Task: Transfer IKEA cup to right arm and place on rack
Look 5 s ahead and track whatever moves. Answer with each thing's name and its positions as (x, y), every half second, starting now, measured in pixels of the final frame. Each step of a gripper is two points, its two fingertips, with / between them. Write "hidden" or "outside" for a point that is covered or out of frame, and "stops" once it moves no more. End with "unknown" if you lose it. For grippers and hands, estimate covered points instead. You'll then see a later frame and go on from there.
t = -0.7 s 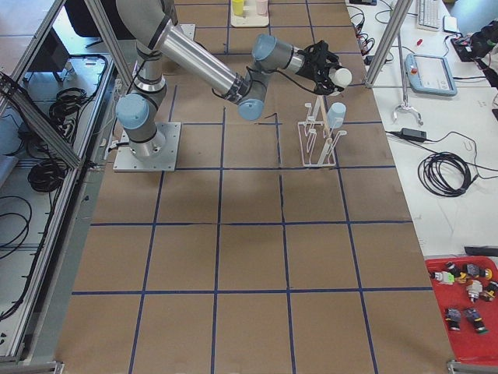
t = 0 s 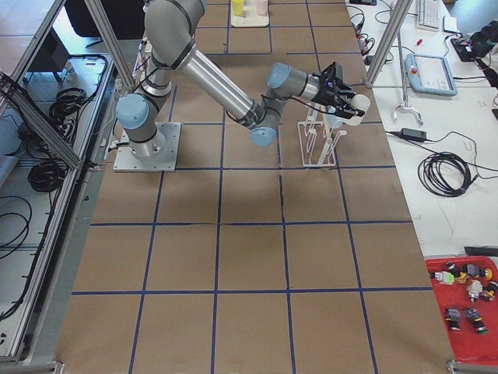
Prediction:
white cup: (356, 110) (352, 117) (348, 124) (343, 136) (341, 139) stops
robot's right gripper: (363, 101)/(364, 115) (359, 111)/(361, 124) (354, 116)/(355, 129) (352, 118)/(353, 132) (351, 116)/(353, 133) (351, 104)/(353, 121) (342, 84)/(344, 102) (320, 76)/(322, 94) (295, 66)/(294, 83) (277, 54)/(275, 70) (270, 47)/(270, 62)

